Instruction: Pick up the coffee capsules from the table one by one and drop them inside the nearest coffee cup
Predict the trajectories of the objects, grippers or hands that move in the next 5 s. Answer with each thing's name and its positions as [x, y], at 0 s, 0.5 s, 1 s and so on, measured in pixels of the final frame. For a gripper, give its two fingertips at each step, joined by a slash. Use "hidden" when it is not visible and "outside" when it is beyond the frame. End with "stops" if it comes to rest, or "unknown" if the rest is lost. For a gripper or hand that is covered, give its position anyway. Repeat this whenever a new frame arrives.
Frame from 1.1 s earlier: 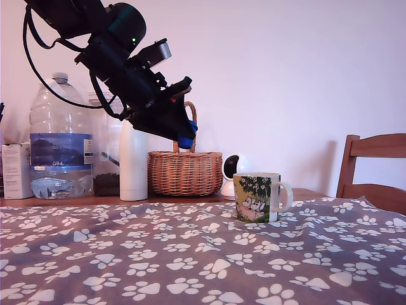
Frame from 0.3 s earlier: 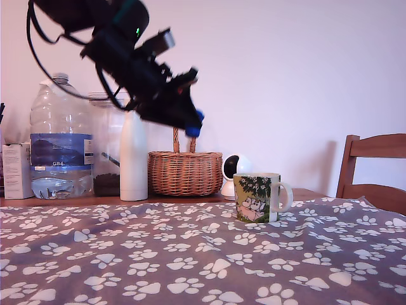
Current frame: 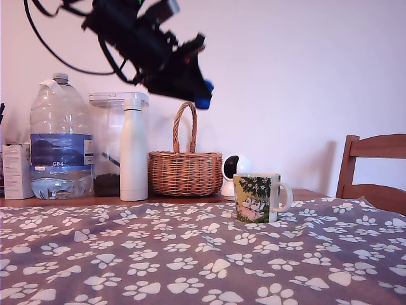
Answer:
blue coffee capsule: [204, 95] [222, 102] [228, 105] [238, 105] [252, 121] [260, 143] [258, 170] hidden hidden hidden hidden
gripper: [202, 99]/[211, 96] [218, 109]/[229, 106] [223, 111]/[235, 108] [232, 108]/[244, 106] [251, 113]/[261, 111] [258, 151]/[268, 150] [254, 174]/[264, 174] [254, 178]/[264, 178] [247, 175]/[271, 176] [246, 172]/[278, 174] [250, 117]/[265, 115]

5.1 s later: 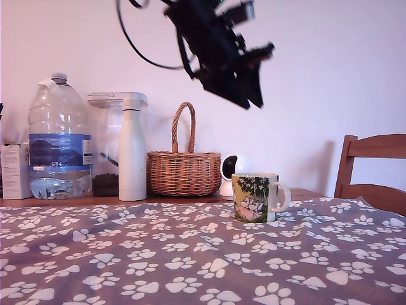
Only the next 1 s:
gripper: [250, 106]/[261, 105] [204, 77]/[205, 77] [142, 94]/[143, 94]

